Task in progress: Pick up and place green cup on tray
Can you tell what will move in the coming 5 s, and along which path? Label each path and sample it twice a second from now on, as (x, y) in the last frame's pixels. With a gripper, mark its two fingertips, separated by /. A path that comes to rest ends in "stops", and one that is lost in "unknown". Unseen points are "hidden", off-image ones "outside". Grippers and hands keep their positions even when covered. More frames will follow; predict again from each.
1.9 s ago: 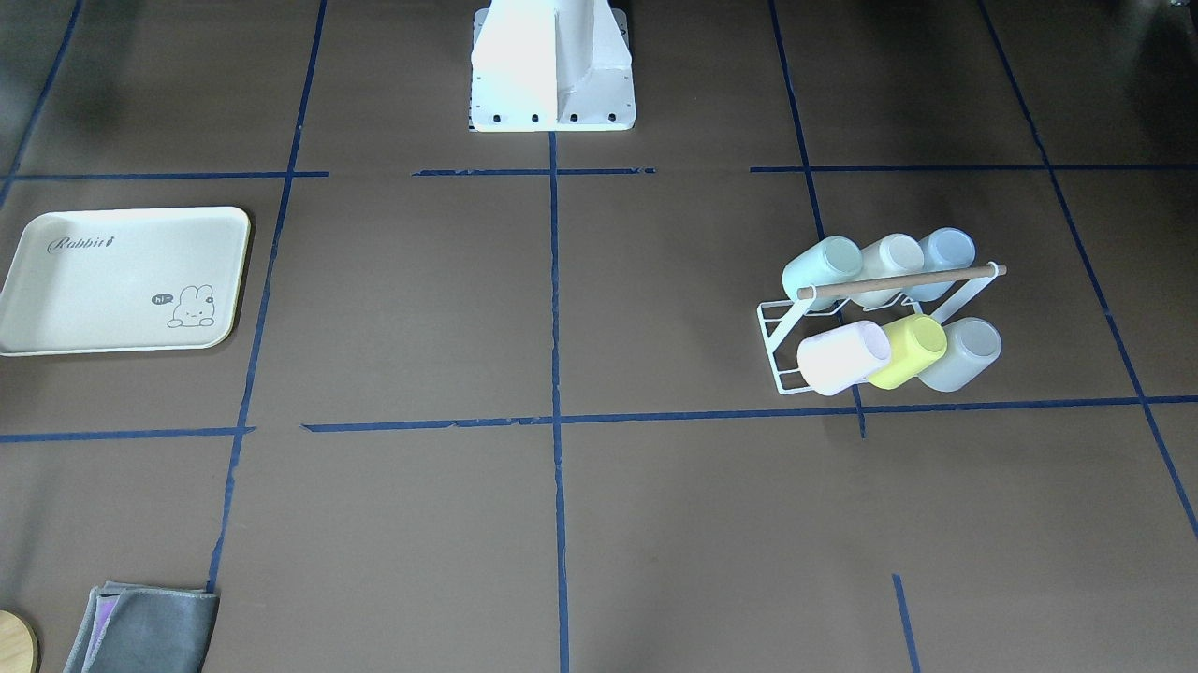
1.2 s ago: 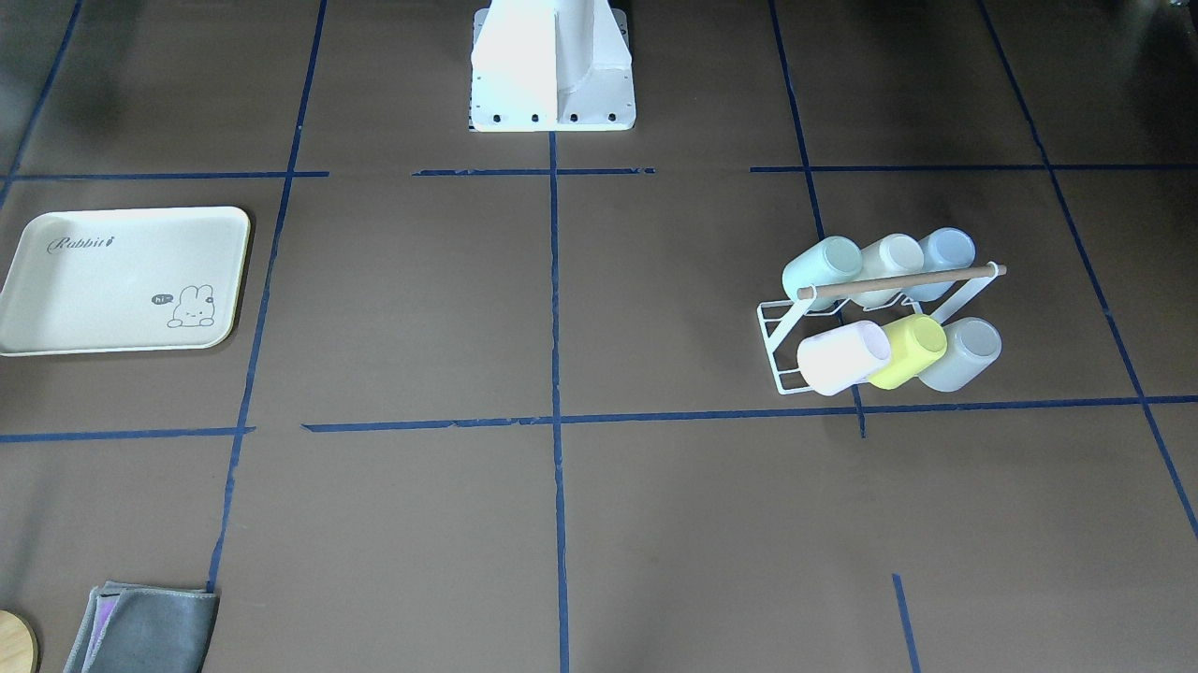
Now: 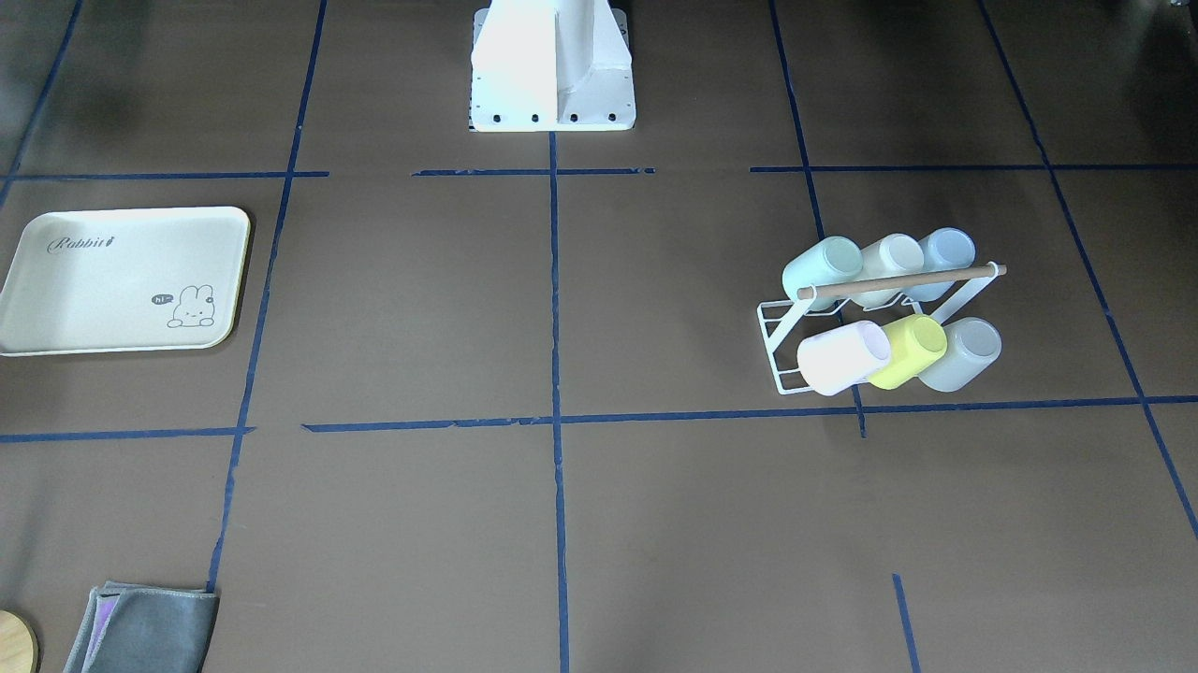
white rabbit tray: (124, 280) (124, 280) (124, 280) (124, 280) (124, 280) (124, 280) (124, 280) (127, 282) (139, 286) (159, 273) (197, 267)
robot's right gripper: outside outside outside (46, 291)/outside (59, 291)/(2, 294) (57, 291)/(8, 292) (51, 293)/(21, 294) (42, 294)/(35, 294) (50, 293)/(47, 293) (60, 275)/(57, 276) (97, 268)/(94, 268)

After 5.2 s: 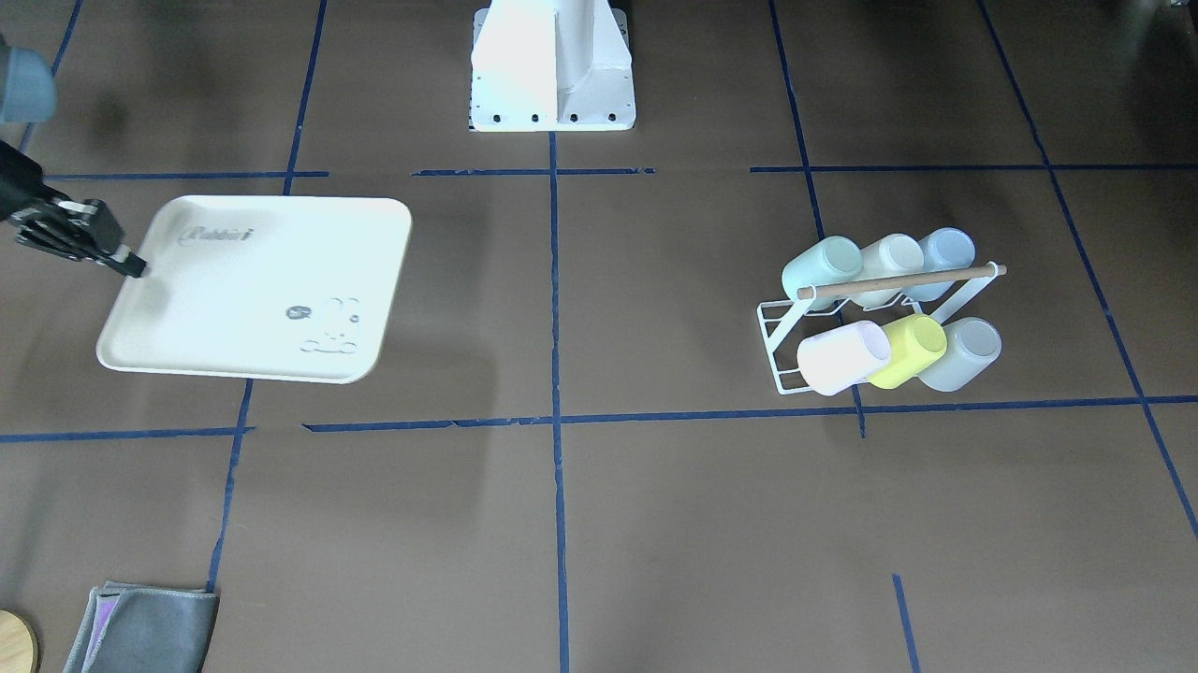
white rabbit tray: (256, 288) (424, 284) (552, 282) (565, 287) (565, 294) (563, 303) stops
robot's left gripper: outside outside outside outside outside outside outside outside/(1133, 216) (1127, 178)/(1027, 154) (1016, 180)/(949, 158) (922, 178)/(910, 153)
robot's right gripper: (147, 279)/(145, 279) (332, 295)/(329, 295) (452, 267)/(449, 268) (465, 279)/(461, 279) (467, 286)/(461, 287) (480, 281)/(437, 286) (430, 269)/(363, 272) (338, 268)/(260, 270) (241, 287)/(155, 293) (198, 296)/(111, 303) (192, 299)/(104, 305)

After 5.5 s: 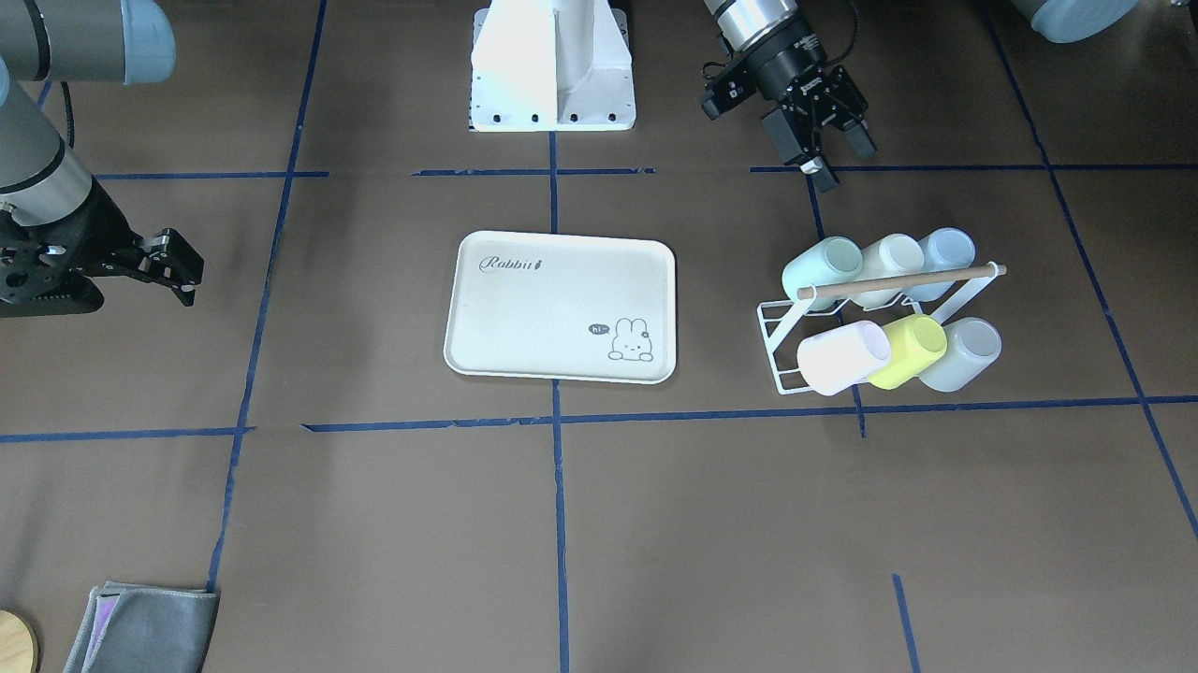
robot's left gripper: (840, 191)/(873, 161) (796, 221)/(838, 189) (787, 251)/(832, 216) (790, 274)/(836, 238) (801, 283)/(846, 246) (813, 292)/(856, 254) (820, 299)/(862, 260) (822, 299)/(859, 265) (825, 299)/(855, 272) (831, 298)/(861, 270) (836, 292)/(866, 263)
robot's right gripper: (189, 303)/(102, 308) (181, 302)/(95, 306) (170, 300)/(84, 304) (83, 298)/outside (17, 305)/outside (8, 307)/outside stops

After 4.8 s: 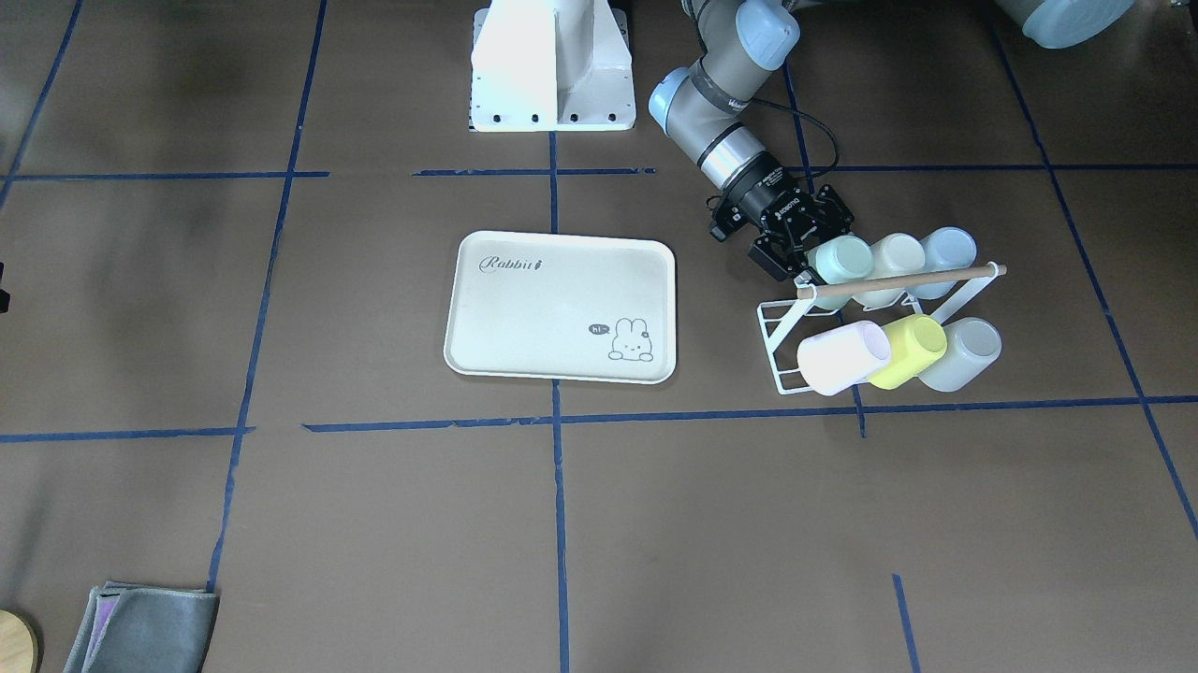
mint green cup: (833, 269) (836, 263) (839, 256) (844, 249) (857, 239) (870, 228) (838, 210) (795, 189) (752, 169) (663, 204) (600, 237)
robot's left gripper: (834, 296)/(864, 267) (840, 285)/(871, 256) (843, 280)/(874, 251) (845, 276)/(876, 247) (852, 264)/(883, 235) (871, 257)/(902, 228) (906, 214)/(933, 190) (887, 170)/(883, 166) (801, 176)/(759, 181) (686, 236)/(631, 231) (610, 274)/(553, 259)
robot's right gripper: (7, 308)/outside (8, 307)/outside (10, 307)/outside (10, 307)/outside (10, 307)/outside (10, 306)/outside (4, 306)/outside outside outside outside outside

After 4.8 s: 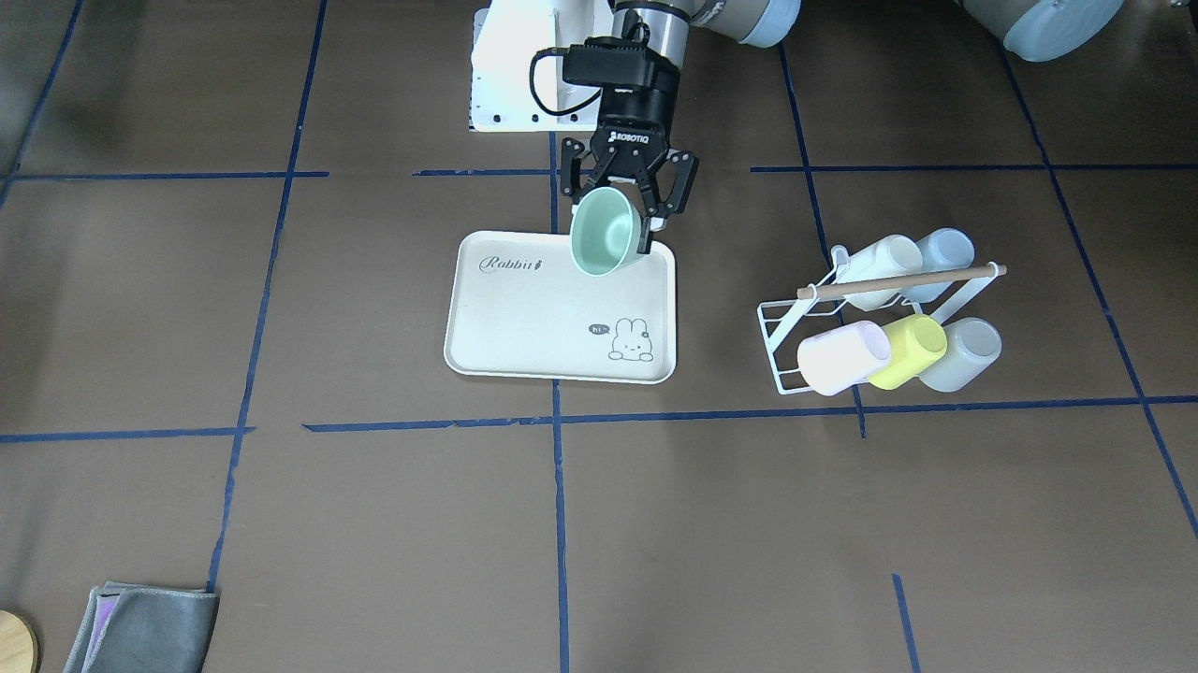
mint green cup: (610, 228) (588, 247) (565, 267) (546, 286) (553, 300) (558, 308) (560, 308) (562, 307) (568, 303) stops
robot's left gripper: (646, 258)/(588, 248) (581, 283)/(526, 264) (561, 305)/(512, 278) (559, 325)/(516, 295) (569, 342)/(527, 314) (570, 344)/(529, 317) (569, 340)/(527, 312) (574, 338)/(525, 305) (579, 337)/(523, 300) (572, 326)/(515, 288) (563, 300)/(500, 259)

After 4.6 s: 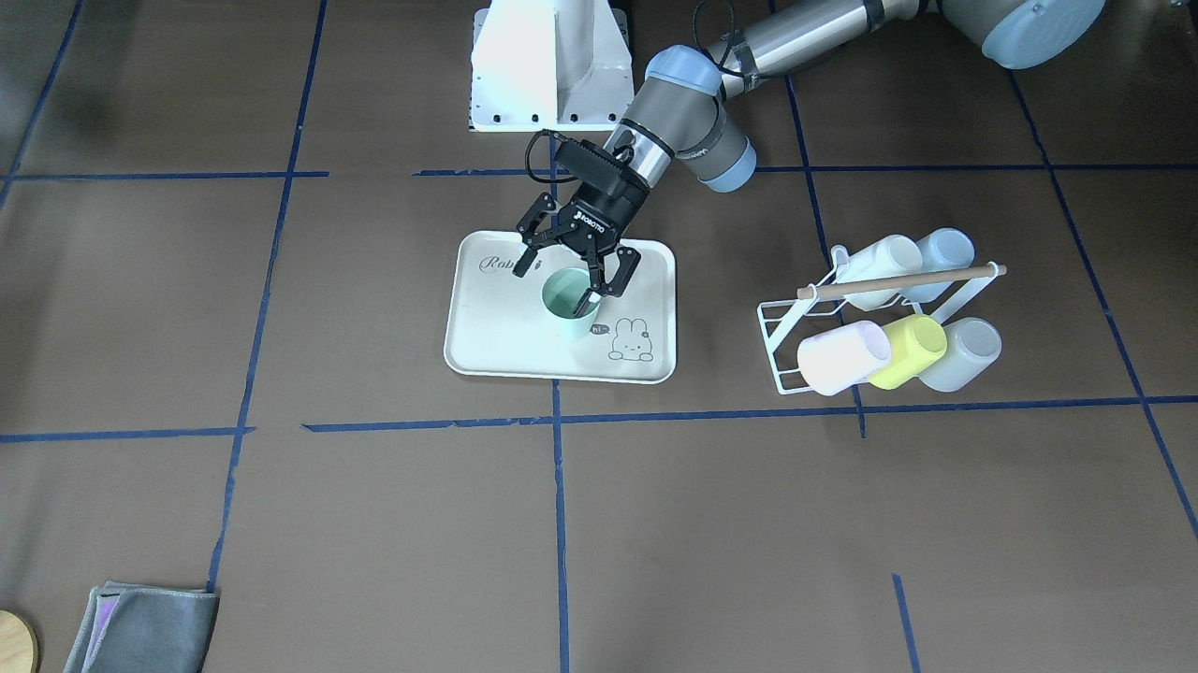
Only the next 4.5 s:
robot's left gripper: (569, 321)/(511, 282) (569, 294)/(503, 252) (677, 311)/(598, 259) (984, 346)/(899, 296) outside/(1151, 278) outside outside outside stops

